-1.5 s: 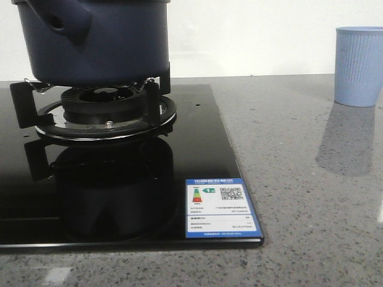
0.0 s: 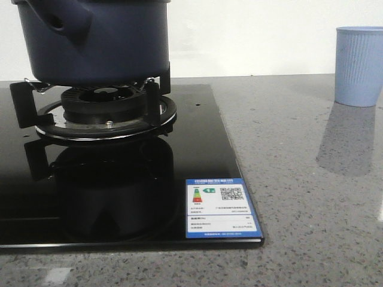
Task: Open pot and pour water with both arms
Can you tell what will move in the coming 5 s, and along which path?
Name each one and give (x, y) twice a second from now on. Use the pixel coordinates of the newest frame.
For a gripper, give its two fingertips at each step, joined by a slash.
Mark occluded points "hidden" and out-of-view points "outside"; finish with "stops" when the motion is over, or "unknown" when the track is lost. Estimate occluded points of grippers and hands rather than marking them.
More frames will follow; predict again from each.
dark blue pot: (96, 39) (96, 39) (96, 39) (96, 39) (96, 39) (106, 38) stops

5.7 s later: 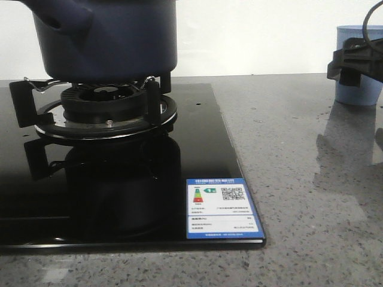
light blue ribbed cup: (360, 66) (360, 66) (355, 44) (350, 22) hidden hidden hidden hidden hidden hidden hidden
right gripper: (329, 73)/(382, 72) (333, 67)/(382, 66) (326, 45)/(377, 43) (319, 24)/(373, 21) outside outside outside outside outside outside outside

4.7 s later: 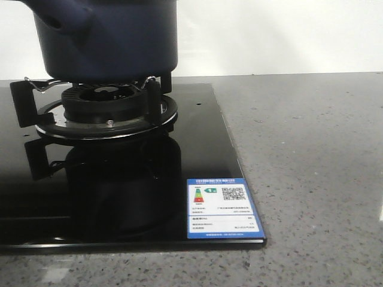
light blue ribbed cup: hidden hidden hidden hidden (382, 26) (361, 62) (360, 64) (359, 66) stops
right gripper: outside outside outside outside (370, 25)/(382, 25) (336, 68)/(382, 66) (338, 64)/(382, 63) (340, 61)/(382, 61) (342, 58)/(382, 58) outside outside

